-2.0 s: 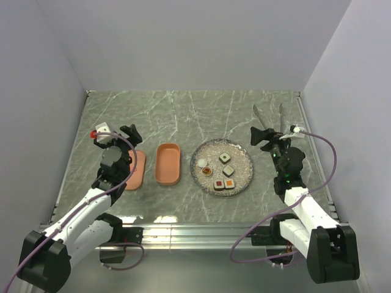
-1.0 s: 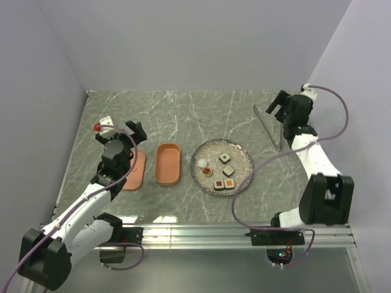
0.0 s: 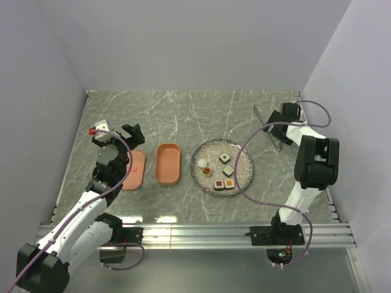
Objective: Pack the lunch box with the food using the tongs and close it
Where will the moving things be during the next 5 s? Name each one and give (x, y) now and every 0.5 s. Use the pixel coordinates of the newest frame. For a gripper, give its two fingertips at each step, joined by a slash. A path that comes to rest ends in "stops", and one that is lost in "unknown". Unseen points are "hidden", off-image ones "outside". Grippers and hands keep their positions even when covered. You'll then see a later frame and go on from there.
metal tongs: (272, 126) (267, 125) (264, 123) (264, 123) (264, 123) (265, 122) (261, 123) (257, 124) (250, 127) (239, 138) (235, 163)
robot's right gripper: (267, 132)/(283, 140) (257, 132)/(272, 139) (257, 127)/(274, 133) (257, 130)/(274, 136) (256, 132)/(271, 136) (259, 132)/(268, 135) (256, 133)/(265, 135) (252, 134)/(262, 136) (248, 135)/(259, 137) (238, 153)/(248, 153) (235, 179)/(245, 179)

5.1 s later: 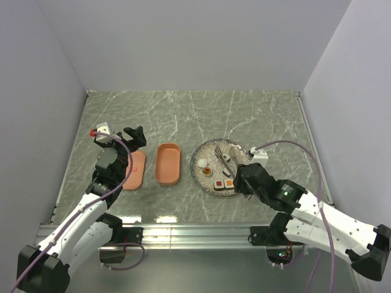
metal tongs: (234, 169) (234, 171) (234, 173) (232, 172) (232, 168) (231, 164) (227, 164) (221, 164) stops
sushi roll with green centre: (225, 158) (225, 158) (225, 158) (225, 158) (219, 153) (215, 149) (215, 149) (215, 149) (216, 149) (217, 148) (216, 145)
robot's right gripper: (234, 182)/(244, 182) (234, 185)/(244, 186) (234, 187)/(243, 187) (233, 187)/(241, 187) (231, 181)/(238, 180) (230, 175)/(235, 175) (225, 176)/(235, 174) (221, 177)/(233, 175) (221, 177)/(229, 176) (222, 175)/(229, 174) (223, 173)/(229, 172)

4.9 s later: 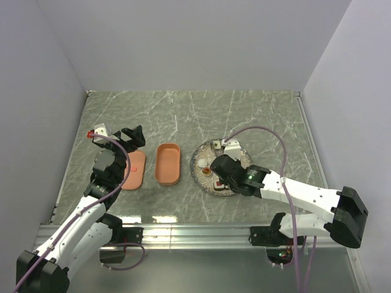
metal tongs: (223, 162) (211, 161) (192, 165) (183, 167) (181, 166) (180, 165) (180, 164) (182, 163) (197, 158) (222, 174) (231, 185)
sushi roll with green centre: (218, 145) (203, 146) (180, 151) (172, 153) stops
robot's right gripper: (223, 173)/(229, 172) (213, 175)/(220, 172) (197, 179)/(203, 176) (188, 178)/(194, 174) (187, 177)/(193, 173) (187, 176)/(193, 173) (187, 176)/(195, 171) (187, 174)/(197, 169) (200, 167)/(211, 164) (227, 188)/(238, 187) (231, 201)/(242, 201)

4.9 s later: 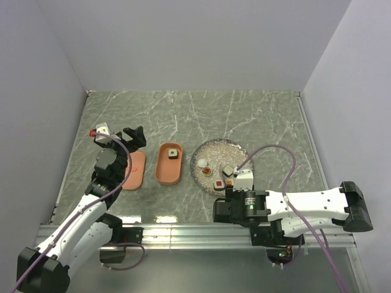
metal tongs: (231, 185) (232, 184) (232, 181) (231, 177) (226, 165) (206, 154) (189, 161) (184, 170) (184, 174) (182, 174) (184, 168)
sushi roll with pale top: (228, 171) (228, 171) (228, 170) (227, 166) (221, 152) (198, 140) (177, 149) (172, 158) (173, 164) (172, 167) (172, 167)
robot's right gripper: (231, 201)/(242, 201) (230, 201)/(241, 201) (229, 197)/(239, 197) (230, 195)/(237, 195) (225, 177)/(232, 177) (208, 166)/(214, 164) (191, 174)/(197, 170) (187, 182)/(193, 179) (189, 186)/(194, 182) (187, 187)/(196, 181) (189, 183)/(198, 178)

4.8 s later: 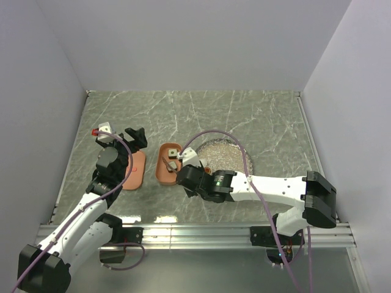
metal tongs: (182, 172) (190, 167) (201, 172) (212, 176) (211, 177) (210, 175) (209, 172) (208, 171) (208, 172) (208, 172) (208, 169)
round white food piece: (202, 163) hidden hidden (202, 163) (203, 163) (204, 160) (205, 157) (204, 155) stops
robot's right gripper: (188, 185)/(197, 180) (194, 173)/(204, 169) (214, 186)/(225, 183) (213, 192)/(223, 189) (213, 193)/(222, 191) (215, 191)/(221, 189) (213, 182)/(218, 180) (211, 183)/(220, 180) (213, 184)/(223, 181) (211, 185)/(218, 183) (212, 181)/(217, 179)

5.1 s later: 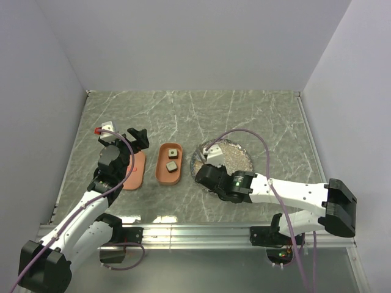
metal tongs: (209, 168) (209, 168) (209, 172) (207, 172) (209, 171) (206, 168) (195, 171) (183, 176) (179, 171) (178, 167) (175, 167)
round white food piece: (205, 153) (204, 154) (202, 157) (201, 157) (202, 155) (196, 151) (183, 153) (170, 158) (166, 155) (164, 152) (164, 156)
robot's right gripper: (211, 179)/(216, 177) (211, 179)/(217, 177) (211, 183)/(219, 180) (210, 185)/(216, 182) (211, 183)/(217, 181) (208, 180)/(214, 178) (197, 184)/(203, 181) (187, 186)/(192, 182) (183, 181)/(189, 177) (182, 177)/(187, 174) (179, 178)/(189, 171)

